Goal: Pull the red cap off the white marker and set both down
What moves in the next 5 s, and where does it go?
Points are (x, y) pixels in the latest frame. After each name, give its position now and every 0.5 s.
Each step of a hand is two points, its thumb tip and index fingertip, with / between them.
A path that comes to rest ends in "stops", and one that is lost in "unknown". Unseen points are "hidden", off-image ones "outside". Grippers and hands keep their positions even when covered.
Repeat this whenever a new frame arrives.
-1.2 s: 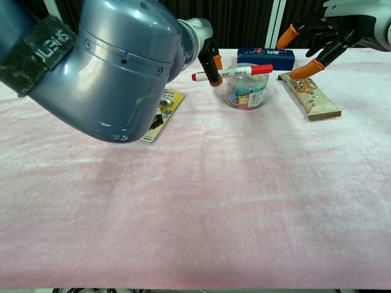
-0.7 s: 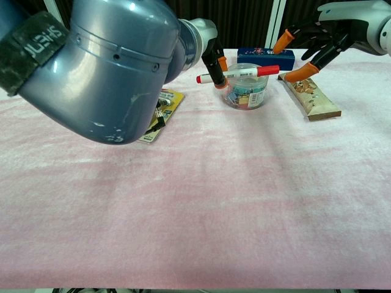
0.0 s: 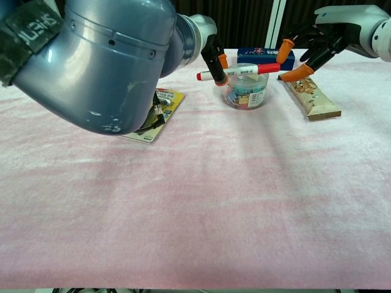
white marker: (233, 73) (233, 74) (235, 76) (236, 77) (239, 79) (239, 79) (236, 80) (234, 79) (212, 78) (175, 102) (173, 133)
red marker cap: (269, 68) (268, 70) (270, 73) (271, 73) (275, 73) (276, 74) (282, 75) (293, 73) (324, 84) (291, 126) (280, 149)
left robot hand: (223, 82)/(225, 68) (223, 84)/(225, 70) (224, 86)/(227, 72) (225, 87)/(227, 73) (229, 89)/(231, 74) (229, 89)/(231, 75) (225, 90)/(227, 75) (222, 89)/(224, 74) (199, 87)/(202, 73) (160, 110)/(166, 95) (153, 151)/(166, 102)
right robot hand: (282, 78)/(280, 61) (280, 78)/(282, 65) (280, 76)/(278, 64) (279, 79)/(277, 67) (277, 78)/(277, 68) (278, 79)/(279, 70) (285, 80)/(286, 70) (295, 79)/(297, 68) (327, 90)/(329, 79) (294, 131)/(295, 121) (291, 150)/(283, 103)

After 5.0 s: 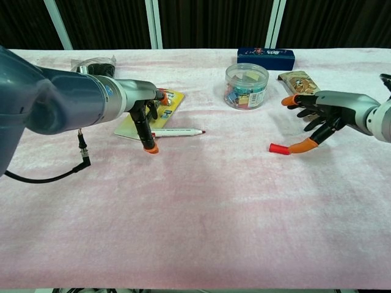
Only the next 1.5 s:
left robot hand: (153, 151)/(166, 102) (149, 106)/(162, 53) (115, 54)/(125, 0) outside
right robot hand: (291, 150)/(283, 103) (332, 103)/(329, 54) outside outside

